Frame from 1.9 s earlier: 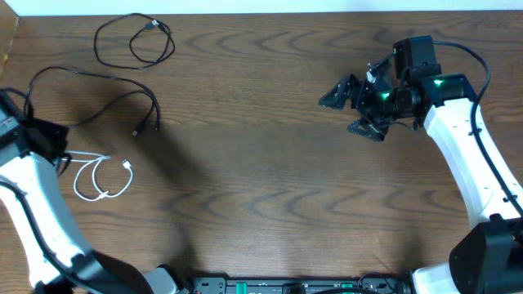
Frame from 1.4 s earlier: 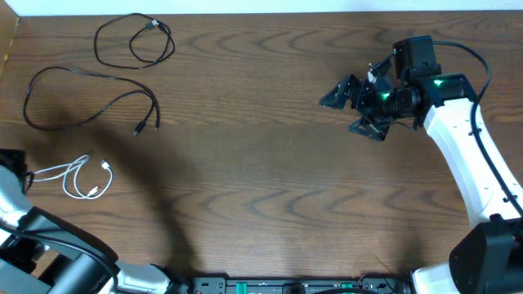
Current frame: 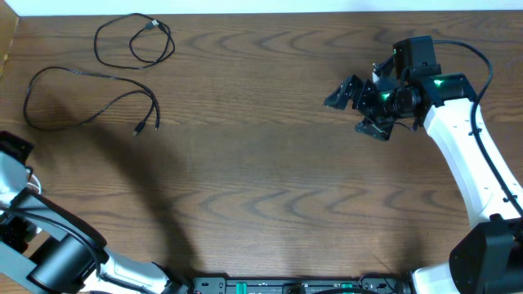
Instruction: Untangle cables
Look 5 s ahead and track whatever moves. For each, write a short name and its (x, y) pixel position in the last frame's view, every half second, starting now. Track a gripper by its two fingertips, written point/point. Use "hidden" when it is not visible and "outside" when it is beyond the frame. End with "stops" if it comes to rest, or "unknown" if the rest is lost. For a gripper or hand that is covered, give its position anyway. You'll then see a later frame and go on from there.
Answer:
white cable: (21, 189) (20, 191) (22, 195) (25, 193) (30, 185) (30, 184) (25, 193) (23, 195) (22, 195) (23, 191) (26, 167)
robot's left gripper: (1, 157)/(2, 155) (4, 158)/(5, 156) outside outside/(4, 194) outside/(13, 189) outside outside (3, 247)/(20, 214) outside/(7, 230) (9, 246)/(15, 225) (24, 216)/(33, 194)

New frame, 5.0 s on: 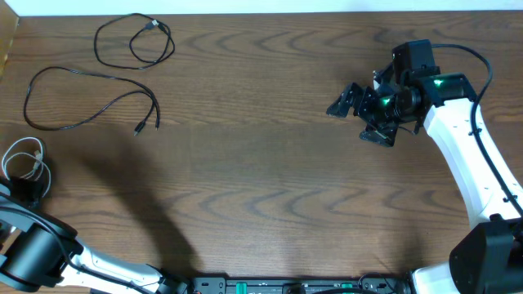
white cable: (26, 167) (25, 171) (25, 171) (26, 171) (25, 177) (24, 187) stops
robot's left gripper: (24, 216)/(33, 194) outside (17, 153)/(35, 135) (20, 169)/(39, 153) (27, 167)/(39, 157) (23, 185)/(37, 172) outside/(19, 111) (191, 110)/(223, 92) (155, 165)/(201, 158) (135, 210)/(184, 202) (135, 217)/(184, 209)
robot's right gripper: (330, 111)/(360, 134) (330, 111)/(360, 134) (322, 115)/(354, 136) (321, 116)/(353, 136) (321, 116)/(353, 137) (321, 116)/(353, 137) (324, 117)/(357, 136) (355, 138)/(390, 154) (383, 161)/(427, 165) (407, 218)/(458, 210) (403, 236)/(453, 231)

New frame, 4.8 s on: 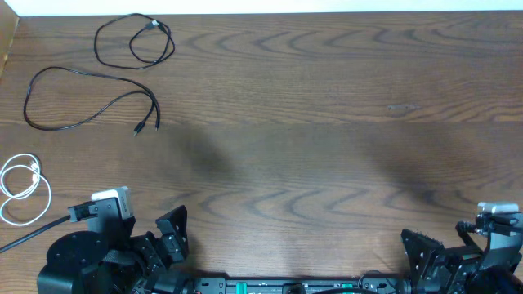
robot's left gripper: (135, 217)/(184, 209) (135, 217)/(184, 209) (135, 217)/(184, 210) (135, 217)/(184, 209) (135, 217)/(184, 210) (135, 218)/(184, 210) (135, 217)/(184, 210) (135, 217)/(184, 210) (135, 217)/(184, 210) (136, 213)/(185, 206) (145, 168)/(196, 174)
robot's right gripper: (404, 230)/(454, 224) (410, 229)/(464, 222) (396, 197)/(449, 183) (383, 171)/(432, 157) (381, 167)/(427, 159) (387, 167)/(432, 162) stops

